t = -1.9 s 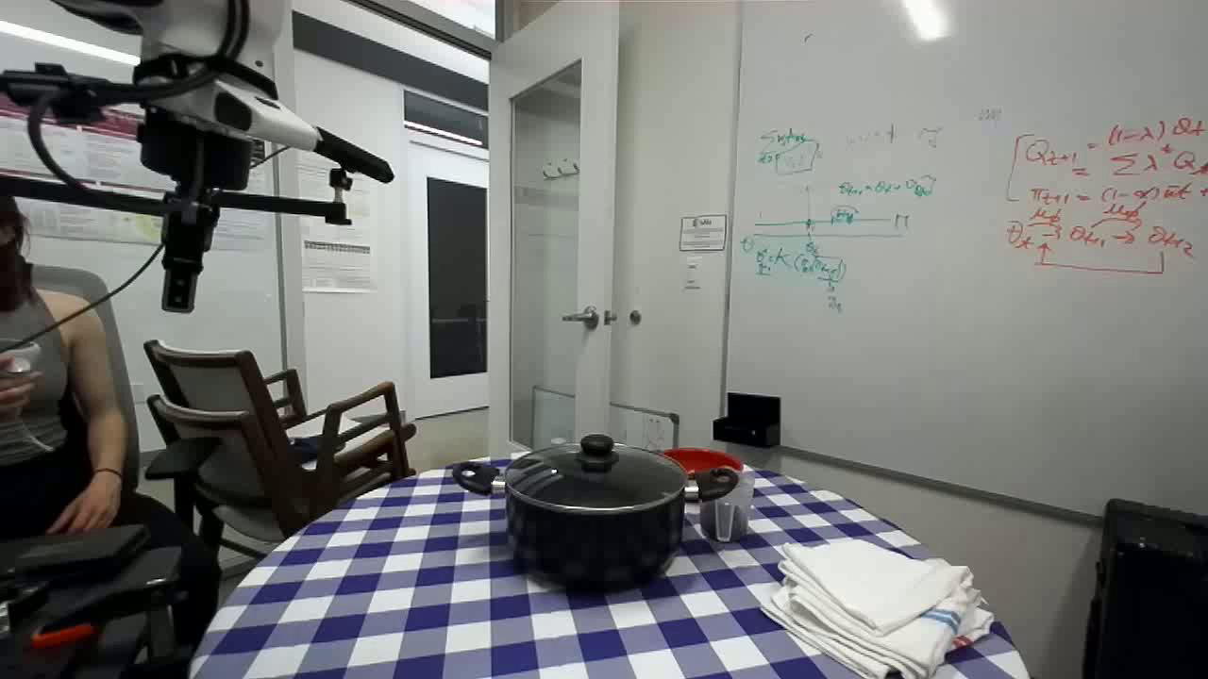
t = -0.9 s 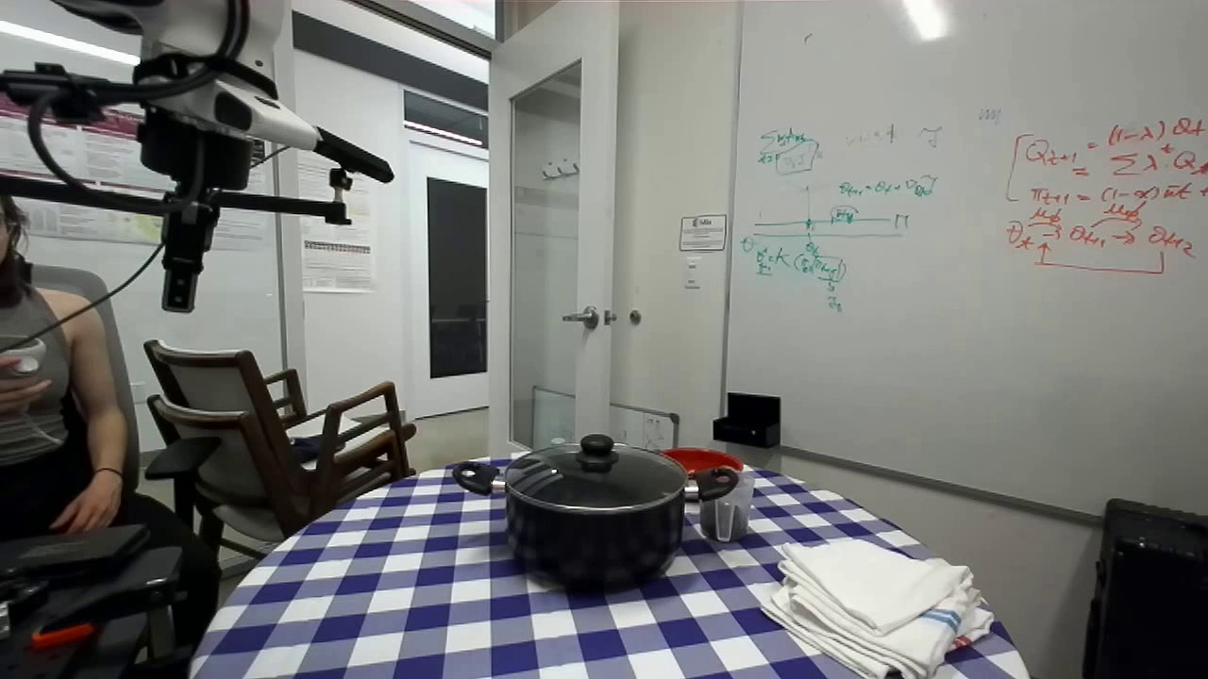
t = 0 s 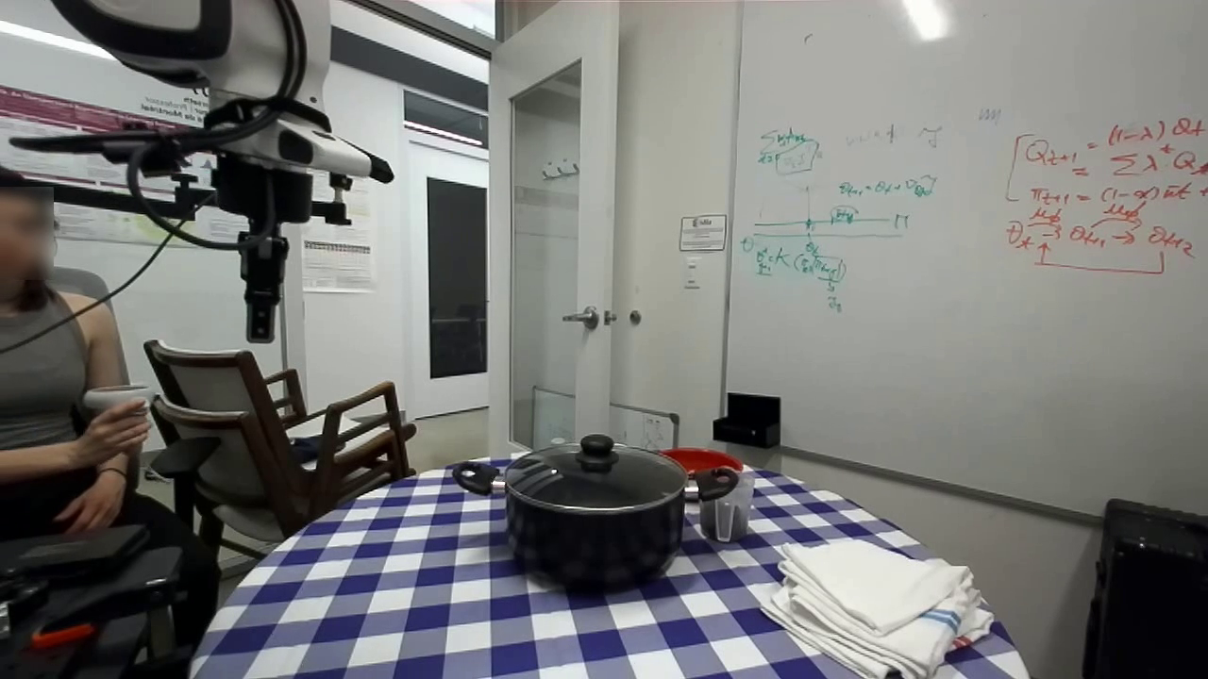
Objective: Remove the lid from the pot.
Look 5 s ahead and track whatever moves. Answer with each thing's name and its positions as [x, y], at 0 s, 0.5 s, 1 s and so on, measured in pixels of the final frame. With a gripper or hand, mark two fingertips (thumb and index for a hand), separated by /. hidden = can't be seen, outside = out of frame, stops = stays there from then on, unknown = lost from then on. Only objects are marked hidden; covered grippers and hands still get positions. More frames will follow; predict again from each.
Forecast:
hand (holding controller) on the left: [117, 400]/[147, 402] [188, 396]/[216, 403] [227, 408]/[255, 412] [257, 424]/[283, 425] [276, 446]/[301, 444] [281, 466]/[305, 465] [283, 481]/[307, 481] [282, 491]/[306, 492] [281, 500]/[306, 502] stops
hand (with wristband) on the right: [75, 502]/[55, 519] [79, 498]/[58, 515] [82, 498]/[61, 515] [85, 499]/[64, 515] [88, 500]/[69, 515] [94, 498]/[73, 516] stops
gripper: [261, 341]/[260, 318] [356, 341]/[347, 325] [444, 334]/[426, 321] [510, 340]/[488, 328] [548, 356]/[526, 346] [569, 385]/[546, 372] [582, 412]/[559, 396] [594, 431]/[570, 414] [599, 443]/[576, 425] [602, 452]/[578, 433] [606, 453]/[583, 434]

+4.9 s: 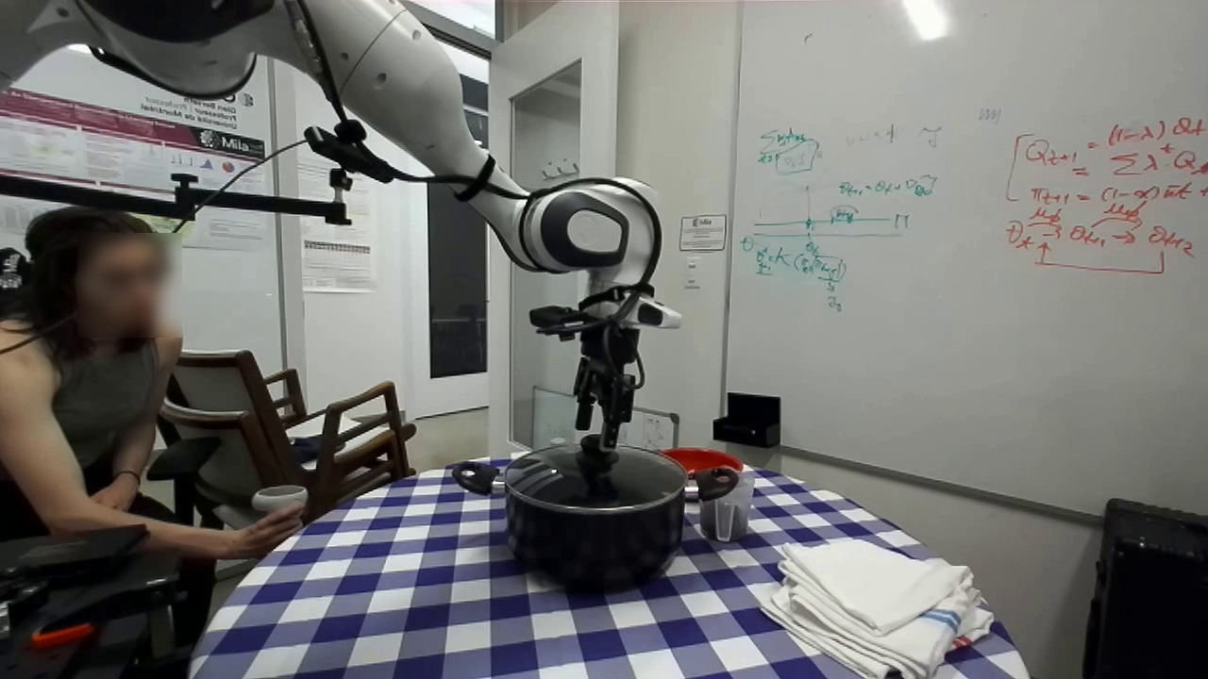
glass lid with black knob: [595, 475] [595, 475] [595, 475] [594, 439] [593, 396] [529, 457] [472, 530] [446, 577] [441, 617] [457, 649] [485, 668]
hand (holding controller) on the left: [279, 505]/[304, 507] [273, 503]/[297, 506] [268, 469]/[294, 469] [217, 439]/[247, 440] [159, 414]/[192, 416] [87, 441]/[122, 442] [56, 480]/[93, 481] [74, 512]/[111, 517] [93, 535]/[130, 541] outside outside
gripper: [606, 452]/[583, 434] [599, 459]/[587, 448] [599, 459]/[587, 448] [610, 421]/[597, 412] [599, 367]/[589, 362] [540, 418]/[540, 406] [472, 496]/[484, 473] [439, 549]/[456, 520] [439, 592]/[458, 560] [455, 631]/[473, 596] [483, 664]/[501, 625]

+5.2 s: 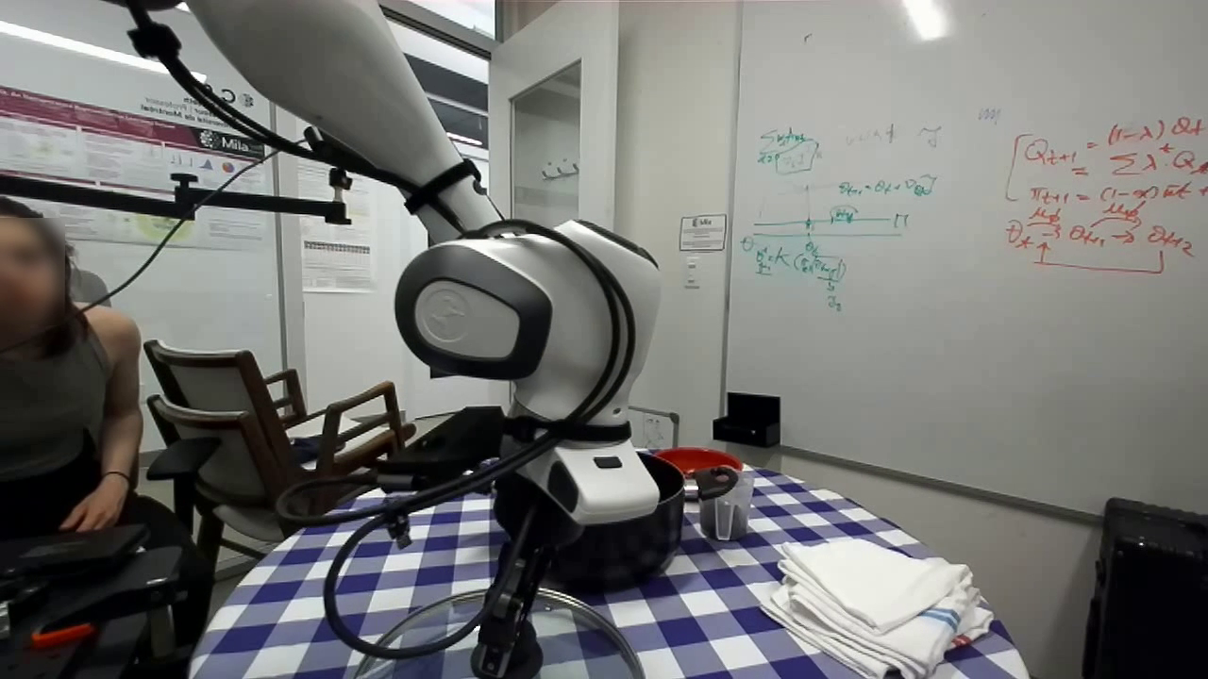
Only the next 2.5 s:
gripper: [490, 675]/[509, 635] outside/[513, 645] outside/[520, 628] [497, 652]/[526, 582] [478, 619]/[507, 553] [475, 620]/[505, 553]

